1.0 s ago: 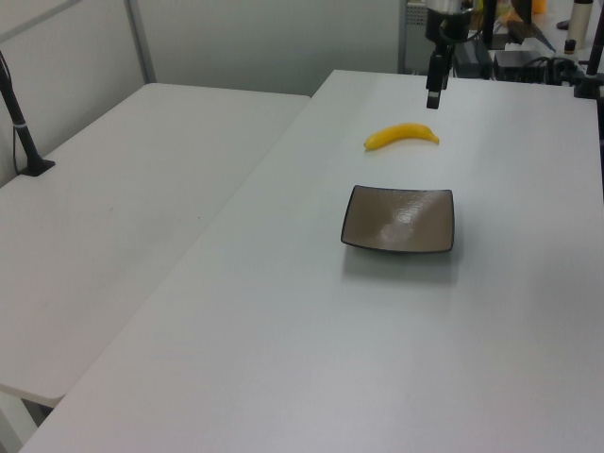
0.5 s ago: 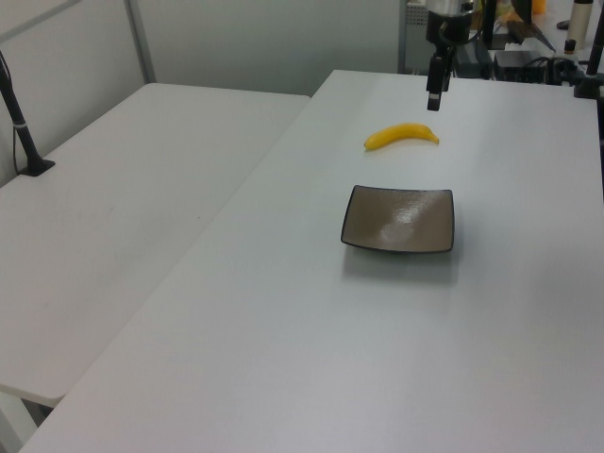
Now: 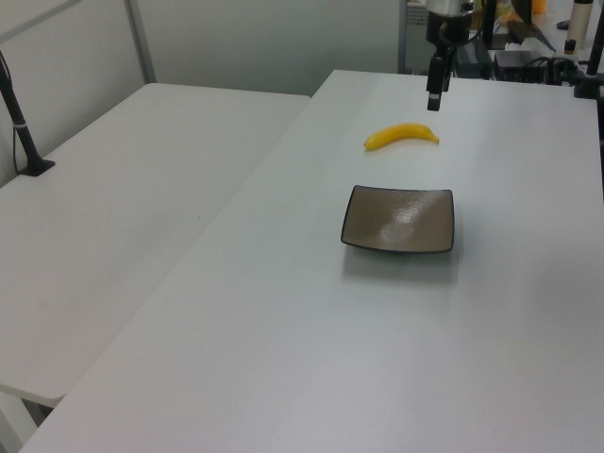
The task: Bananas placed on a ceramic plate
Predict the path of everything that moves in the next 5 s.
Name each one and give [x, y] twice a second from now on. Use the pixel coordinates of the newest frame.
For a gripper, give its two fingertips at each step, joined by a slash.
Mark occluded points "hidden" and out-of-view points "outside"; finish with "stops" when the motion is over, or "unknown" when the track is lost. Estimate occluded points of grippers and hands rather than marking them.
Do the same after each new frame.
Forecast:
gripper: [442, 92]/[433, 110] [440, 90]/[432, 108] [442, 82]/[436, 104] [428, 74]/[426, 97] [417, 68]/[420, 93] [411, 75]/[418, 102] [405, 91]/[412, 119] [402, 111]/[411, 138] [399, 115]/[407, 140] [398, 116]/[405, 140] [398, 128]/[401, 137]

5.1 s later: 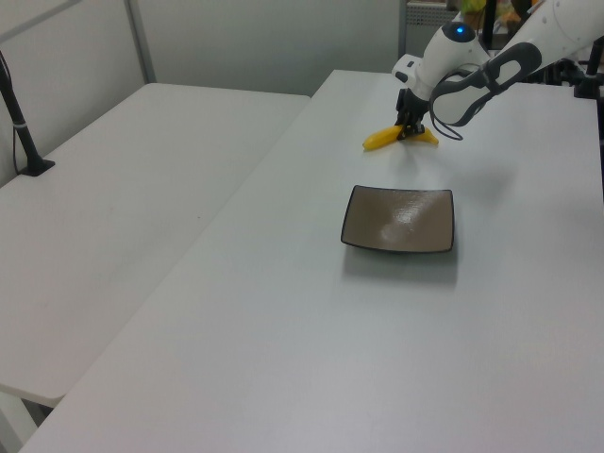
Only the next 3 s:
yellow banana: [400, 135] [392, 122] [396, 107] [409, 114] [401, 144] [397, 210] [396, 215]
gripper: [398, 128]/[401, 137] [389, 115]/[391, 125] [397, 102]/[400, 111] [419, 105]/[422, 111] [407, 142]/[407, 148] [406, 159]/[406, 173] [405, 152]/[405, 169]

